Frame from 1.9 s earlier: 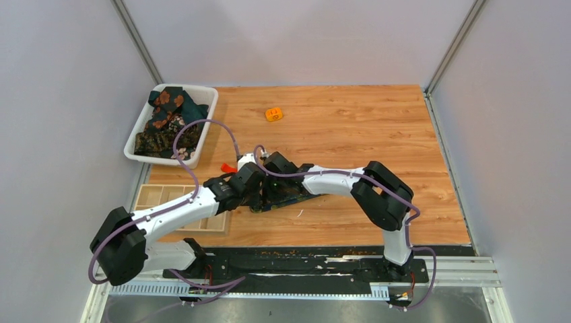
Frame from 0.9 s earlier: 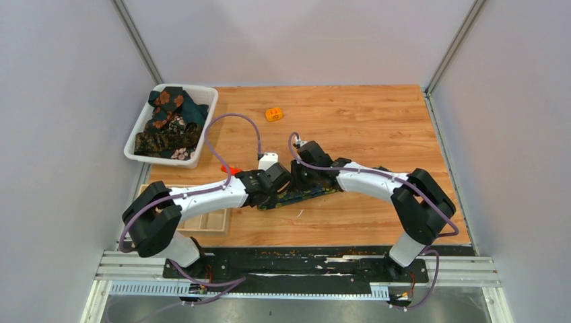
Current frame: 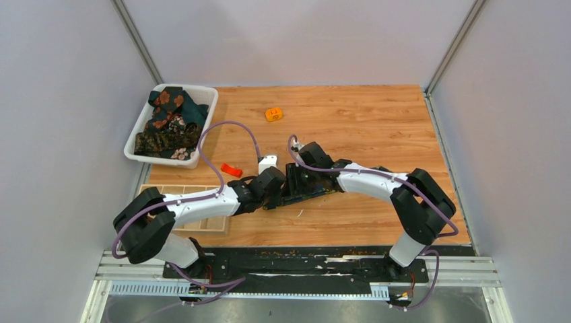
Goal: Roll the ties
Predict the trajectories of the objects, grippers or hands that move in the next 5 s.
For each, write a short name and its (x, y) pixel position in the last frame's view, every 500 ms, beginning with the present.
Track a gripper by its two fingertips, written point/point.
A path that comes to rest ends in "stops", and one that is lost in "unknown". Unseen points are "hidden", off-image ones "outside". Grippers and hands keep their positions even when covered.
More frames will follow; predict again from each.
robot's left gripper: (276, 197)/(282, 197) (275, 197)/(279, 197) (276, 196)/(276, 196) (271, 194)/(271, 194) (254, 191)/(265, 191) (245, 196)/(255, 195) (250, 191)/(259, 190) (256, 188)/(264, 187) (261, 186)/(264, 186) (253, 193)/(255, 193) (250, 192)/(252, 192)
robot's right gripper: (283, 195)/(290, 194) (279, 203)/(286, 202) (276, 202)/(283, 201) (272, 199)/(277, 198) (270, 194)/(273, 194) (270, 194)/(273, 194) (270, 194)/(272, 194) (271, 194)/(274, 193) (272, 188)/(278, 187) (267, 190)/(269, 189) (263, 194)/(265, 194)

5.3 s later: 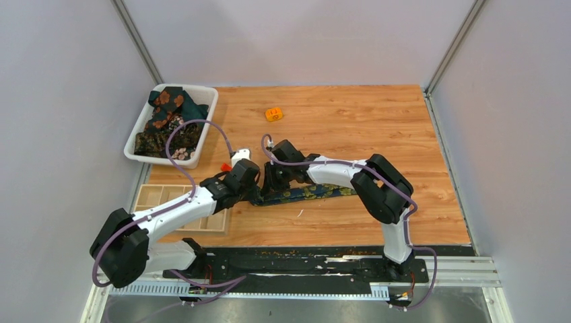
dark blue tie with yellow flowers: (310, 193) (311, 193) (317, 191) (323, 190) stops
robot's left gripper: (252, 191)/(255, 191) (259, 191)/(261, 191) (266, 190)/(269, 190) (273, 190)/(276, 190) (276, 190)/(285, 191) (286, 191)/(294, 192) (288, 192)/(288, 192) (285, 191)/(285, 191) (270, 188)/(282, 188) (259, 190)/(274, 189) (269, 190)/(278, 190)
robot's right gripper: (262, 194)/(264, 194) (267, 195)/(269, 195) (276, 191)/(278, 190) (292, 183)/(295, 183) (293, 185)/(296, 185) (293, 185)/(296, 185) (289, 187)/(294, 187) (287, 193)/(291, 193) stops

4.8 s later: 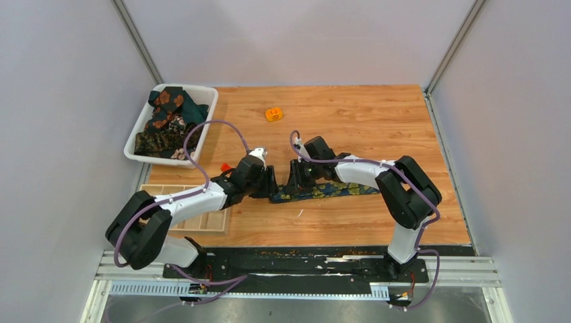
dark blue tie with yellow flowers: (325, 190) (321, 190) (318, 190) (312, 190) (308, 190) (307, 190) (308, 190) stops
robot's left gripper: (267, 190)/(278, 190) (275, 190)/(277, 189) (268, 189)/(270, 189) (262, 191)/(264, 191) (259, 191)/(261, 191) (262, 191)/(264, 191) (266, 190)/(269, 190) (268, 189)/(270, 189) (264, 188)/(267, 188) (267, 186)/(269, 187) (271, 187)/(273, 188)
robot's right gripper: (285, 192)/(289, 192) (285, 191)/(289, 191) (281, 191)/(285, 191) (274, 195)/(276, 195) (268, 196)/(270, 195) (268, 196)/(271, 196) (275, 196)/(277, 195) (291, 187)/(293, 187) (287, 191)/(289, 191) (293, 188)/(295, 188) (307, 192)/(309, 192)

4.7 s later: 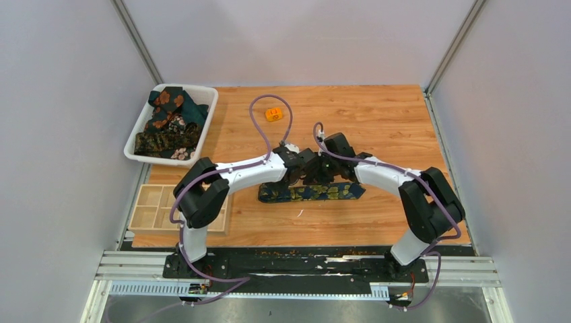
robot's left gripper: (268, 186)/(270, 187) (274, 187)/(277, 188) (282, 187)/(291, 190) (285, 188)/(296, 191) (284, 186)/(296, 189) (285, 183)/(296, 186) (265, 164)/(275, 166) (261, 169)/(266, 170) (268, 175)/(273, 176) (268, 186)/(272, 187) (272, 191)/(273, 191)
robot's right gripper: (304, 183)/(306, 183) (305, 192)/(307, 192) (305, 191)/(307, 191) (305, 189)/(308, 189) (306, 188)/(308, 188) (306, 187)/(308, 187) (303, 185)/(305, 185) (285, 209)/(288, 209) (277, 210)/(280, 209) (274, 206)/(277, 206) (273, 206)/(276, 205)

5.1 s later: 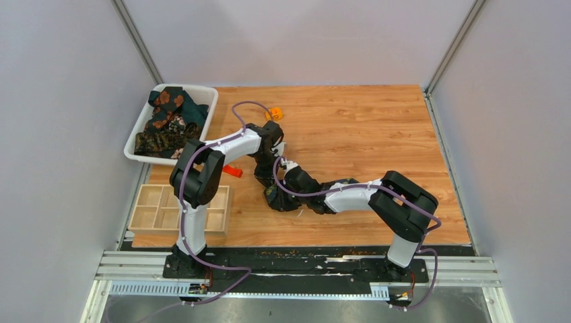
dark blue tie with yellow flowers: (310, 192) (310, 192) (309, 192) (308, 193) (308, 195) (310, 197) (311, 198) (312, 198) (315, 200) (318, 200) (323, 198)
robot's left gripper: (273, 191)/(273, 191) (263, 182)/(267, 184) (243, 166)/(252, 168) (235, 185)/(245, 186) (247, 188)/(258, 189) (257, 198)/(275, 196) (265, 208)/(281, 198) (272, 212)/(285, 199) (278, 215)/(288, 202) (285, 211)/(291, 205) (285, 207)/(293, 202)
robot's right gripper: (273, 206)/(276, 205) (269, 208)/(275, 206) (277, 191)/(283, 189) (271, 184)/(276, 183) (279, 190)/(283, 188) (286, 193)/(290, 192) (289, 196)/(292, 195) (290, 198)/(293, 198) (292, 201)/(294, 201) (297, 202)/(299, 202) (313, 208)/(319, 207)

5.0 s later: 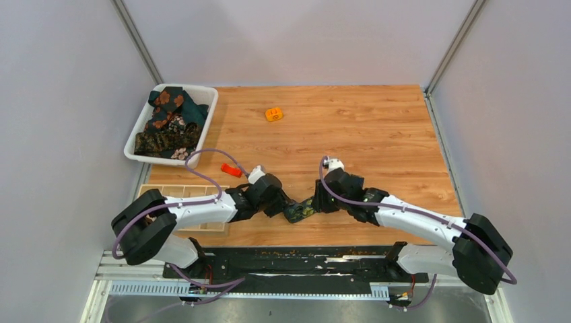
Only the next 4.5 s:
dark blue tie with yellow flowers: (323, 198) (326, 197) (313, 202) (308, 204) (306, 204) stops
robot's left gripper: (285, 207)/(292, 202) (288, 193)/(298, 192) (274, 190)/(283, 192) (261, 188)/(282, 194) (252, 184)/(276, 186) (246, 195)/(269, 190) (255, 201)/(275, 190) (257, 204)/(274, 194) (260, 201)/(271, 196) (254, 199)/(265, 197)
robot's right gripper: (312, 205)/(318, 204) (297, 223)/(300, 223) (293, 218)/(297, 217) (298, 206)/(301, 205) (292, 201)/(296, 200) (288, 198)/(291, 198) stops

